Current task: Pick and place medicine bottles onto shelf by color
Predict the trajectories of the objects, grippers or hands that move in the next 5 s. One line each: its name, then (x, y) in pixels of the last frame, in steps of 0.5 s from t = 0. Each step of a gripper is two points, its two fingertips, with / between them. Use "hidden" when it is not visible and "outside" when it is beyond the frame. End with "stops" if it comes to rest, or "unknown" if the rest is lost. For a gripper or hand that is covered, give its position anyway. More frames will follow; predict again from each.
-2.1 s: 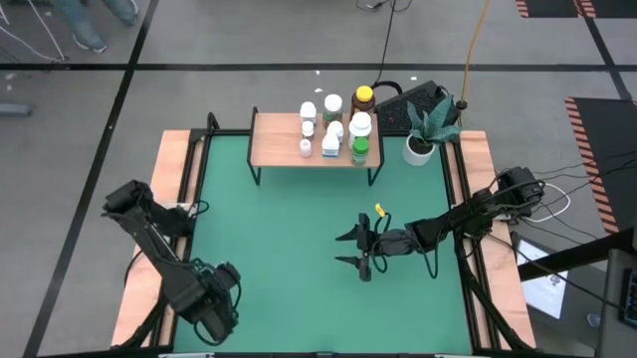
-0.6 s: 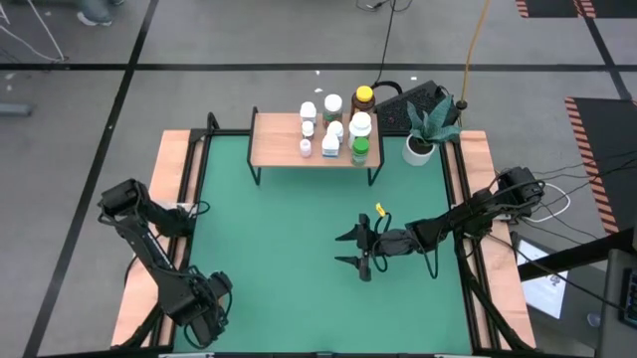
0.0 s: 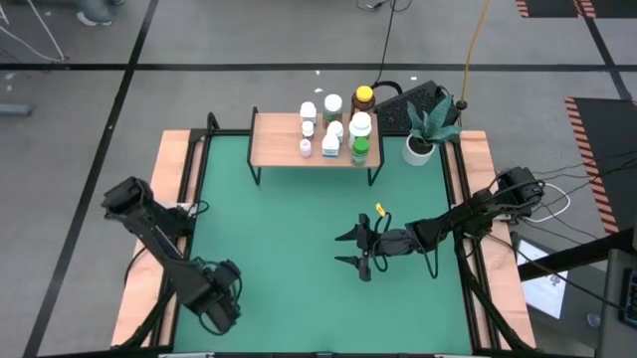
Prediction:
orange pill bottle with white cap: hidden hidden (277, 157) hidden hidden (288, 119) (302, 189) (321, 241) (329, 243) (331, 243) (338, 245)
robot's left gripper: (211, 283)/(220, 295) (235, 243)/(243, 256) (262, 166)/(271, 177) (264, 113)/(275, 121) (273, 112)/(282, 121) (269, 116)/(277, 127) (293, 173)/(294, 189) (316, 234)/(310, 251) (320, 228)/(317, 244) (323, 228)/(320, 245) (332, 229)/(330, 248)

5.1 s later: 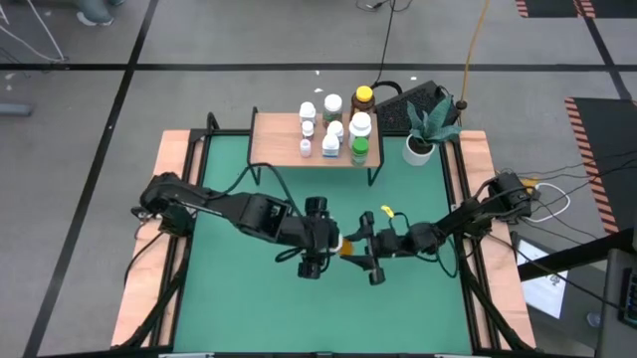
orange pill bottle with white cap: (339, 246) (343, 258) (346, 261) (346, 261) (345, 261) (344, 258) (344, 256) (344, 254) (326, 219) (304, 175) (286, 139)
robot's left gripper: (336, 227)/(335, 249) (355, 236)/(352, 266) (345, 234)/(344, 266) (344, 232)/(343, 262) (347, 241)/(343, 272) (347, 243)/(342, 274) (348, 238)/(343, 269) (347, 243)/(345, 261) (347, 231)/(346, 250) (312, 176)/(318, 193) (282, 124)/(292, 136)
robot's right gripper: (341, 257)/(338, 243) (345, 270)/(342, 255) (348, 272)/(343, 257) (347, 268)/(343, 253) (347, 267)/(343, 252) (347, 265)/(343, 250) (347, 266)/(343, 251) (347, 265)/(343, 250) (342, 258)/(341, 237) (348, 251)/(348, 227) (348, 250)/(348, 227)

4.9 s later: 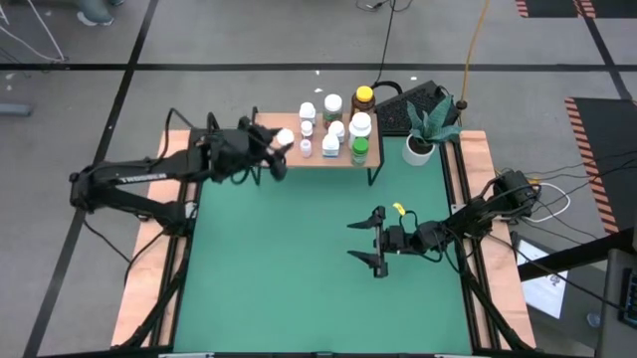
orange pill bottle with white cap: (286, 140) (285, 132) (285, 124) (285, 119) (286, 119) (287, 118) (287, 118) (287, 118) (288, 119) (288, 119) (293, 115)
robot's left gripper: (283, 130)/(293, 143) (277, 106)/(287, 115) (281, 114)/(291, 123) (279, 109)/(289, 116) (282, 111)/(291, 118) (283, 110)/(292, 117) (282, 109)/(292, 117) (282, 109)/(292, 117) (280, 104)/(294, 115) (279, 114)/(291, 128) (273, 114)/(285, 127)

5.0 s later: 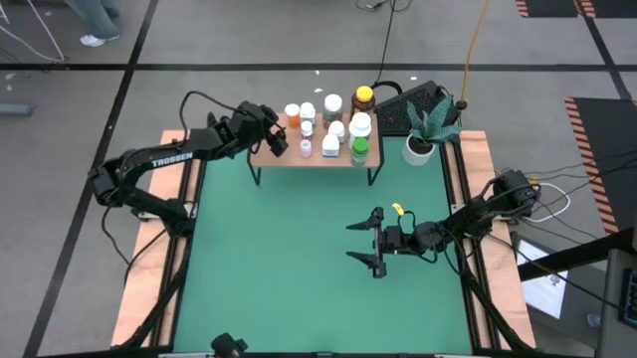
robot's left gripper: (273, 114)/(285, 127) (273, 113)/(286, 126) (268, 121)/(281, 135) (276, 186)/(279, 195) (257, 194)/(257, 195) (259, 206)/(259, 206) (254, 206)/(254, 206) (253, 207)/(253, 208) (251, 206)/(251, 206) (243, 204)/(243, 204) (245, 207)/(245, 207)
robot's right gripper: (346, 251)/(346, 228) (346, 251)/(346, 228) (345, 253)/(345, 230) (347, 247)/(347, 239) (382, 229)/(382, 229) (389, 233)/(389, 233) (390, 233)/(390, 233) (394, 227)/(394, 227) (399, 224)/(399, 224) stops

